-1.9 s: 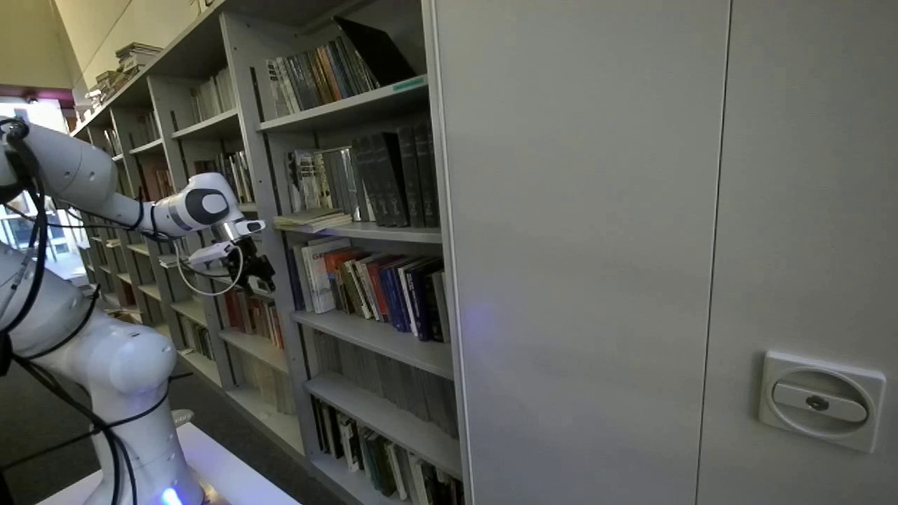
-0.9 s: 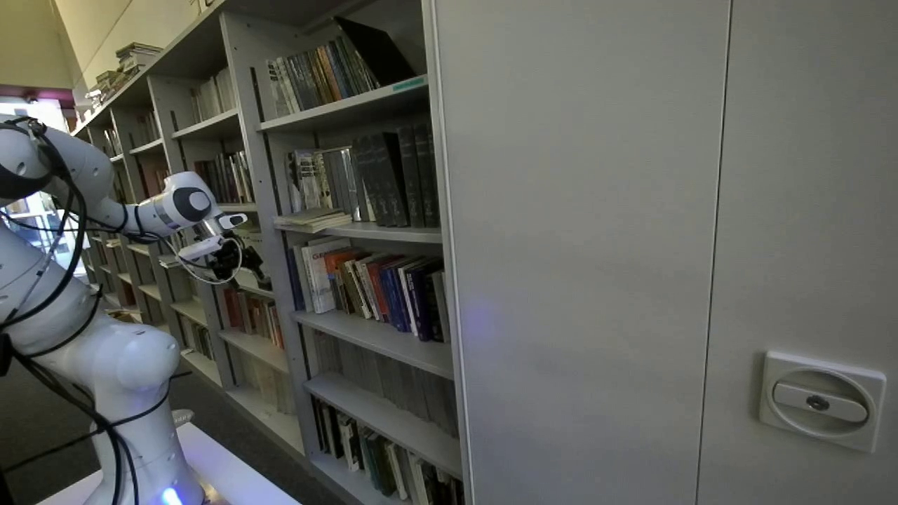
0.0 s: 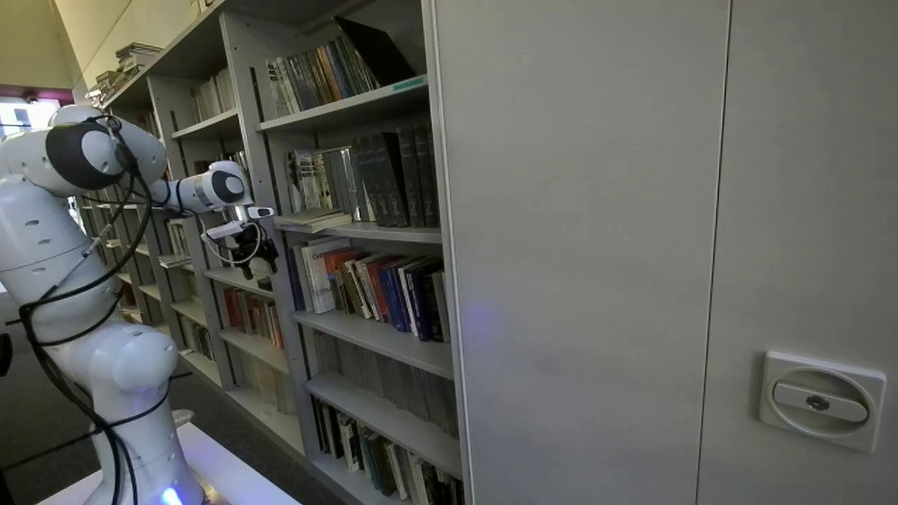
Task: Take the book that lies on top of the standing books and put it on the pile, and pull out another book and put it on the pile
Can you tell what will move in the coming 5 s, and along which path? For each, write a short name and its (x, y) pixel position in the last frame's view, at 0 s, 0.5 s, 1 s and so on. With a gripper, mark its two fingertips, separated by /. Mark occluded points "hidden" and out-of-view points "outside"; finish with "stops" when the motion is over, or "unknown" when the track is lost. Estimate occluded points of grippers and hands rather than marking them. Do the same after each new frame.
gripper: (275, 273)/(253, 278) (271, 263)/(248, 261) (275, 251)/(251, 249) (278, 255)/(255, 254) (290, 240)/(267, 240) (298, 233)/(276, 233) (303, 232)/(282, 230) (303, 231)/(288, 225) (303, 231)/(289, 225) (288, 235)/(270, 232) (267, 219)/(247, 223)

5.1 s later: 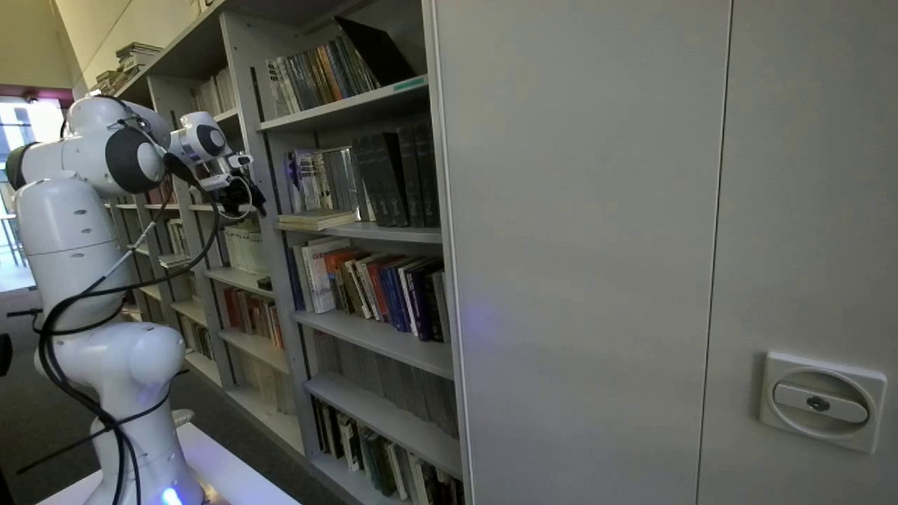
gripper: (266, 216)/(246, 221) (274, 214)/(255, 225) (275, 213)/(256, 224) (282, 190)/(266, 208) (281, 182)/(270, 204) (279, 181)/(269, 204) (287, 165)/(284, 189) (291, 149)/(298, 172) (290, 148)/(298, 171) (304, 134)/(316, 156) (318, 150)/(325, 174)

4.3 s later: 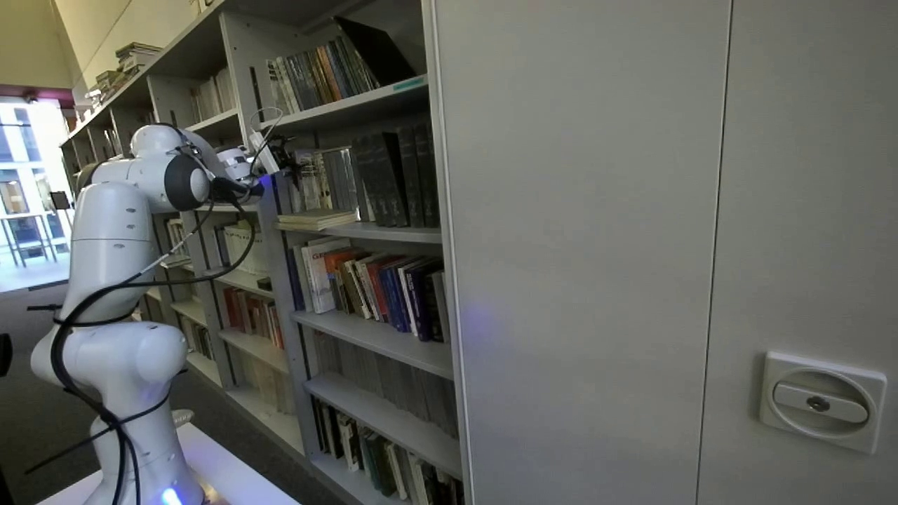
gripper: (296, 138)/(308, 160) (317, 145)/(324, 169) (317, 148)/(325, 171) (312, 137)/(323, 160) (312, 134)/(324, 156) (316, 135)/(328, 156) (318, 134)/(330, 156) (318, 130)/(331, 151) (319, 131)/(332, 152) (325, 135)/(334, 151) (332, 138)/(334, 142)

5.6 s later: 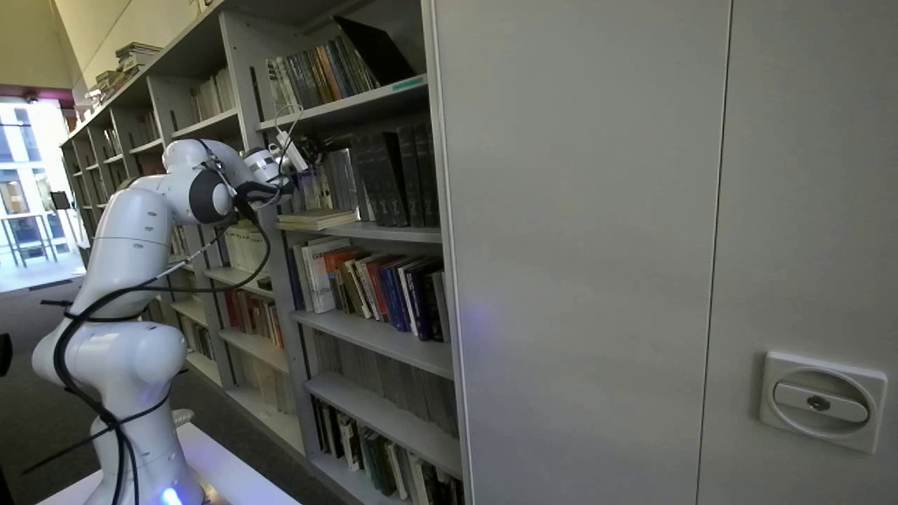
gripper: (332, 138)/(333, 140) (327, 131)/(336, 146) (321, 126)/(334, 147) (323, 126)/(336, 147) (329, 130)/(342, 151) (334, 136)/(341, 150) (337, 144)/(338, 146) (337, 144)/(337, 144) (328, 131)/(328, 131) (320, 125)/(320, 125) (326, 144)/(327, 145)

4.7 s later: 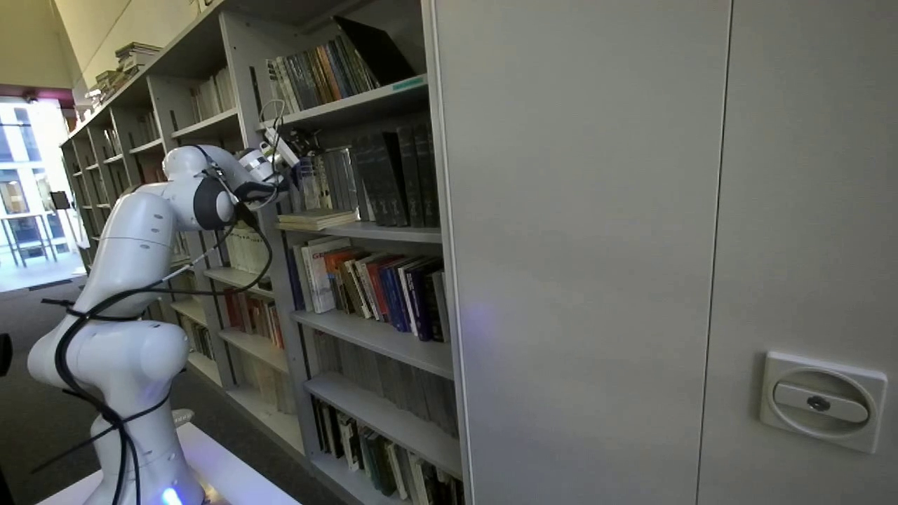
gripper: (322, 130)/(322, 130) (326, 145)/(328, 150) (321, 137)/(328, 155) (329, 139)/(333, 150) (332, 137)/(339, 154) (338, 139)/(344, 153) (336, 136)/(344, 154) (336, 143)/(342, 156) (338, 145)/(340, 150) (338, 145)/(338, 145) (336, 144)/(336, 144)

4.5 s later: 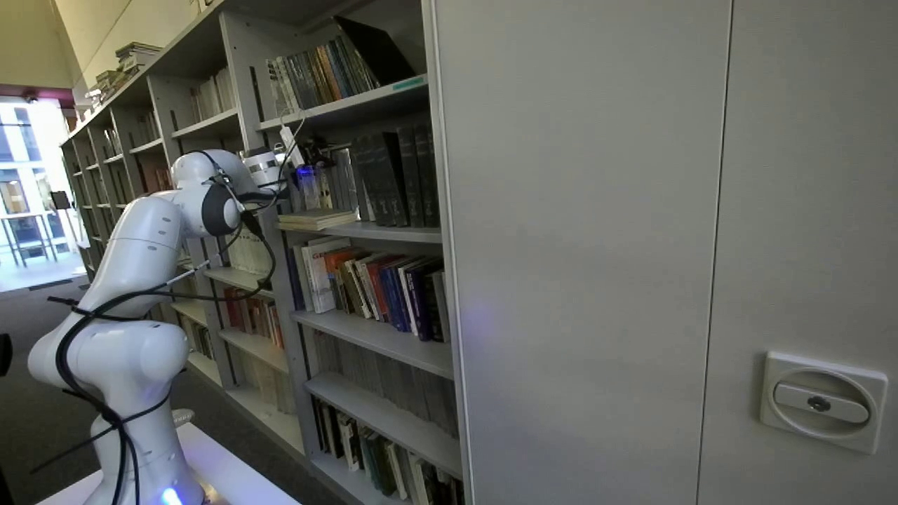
thin olive-green book: (334, 146) (331, 145) (328, 145) (324, 144) (317, 151) (317, 215) stops
gripper: (338, 145)/(338, 145) (335, 144)/(335, 144) (322, 140)/(322, 140) (317, 139)/(317, 139) (298, 123)/(298, 123) (291, 118)/(291, 118) (291, 119)/(291, 119) (291, 119)/(291, 119) (291, 120)/(291, 120) (289, 128)/(295, 143) (282, 138)/(285, 166)

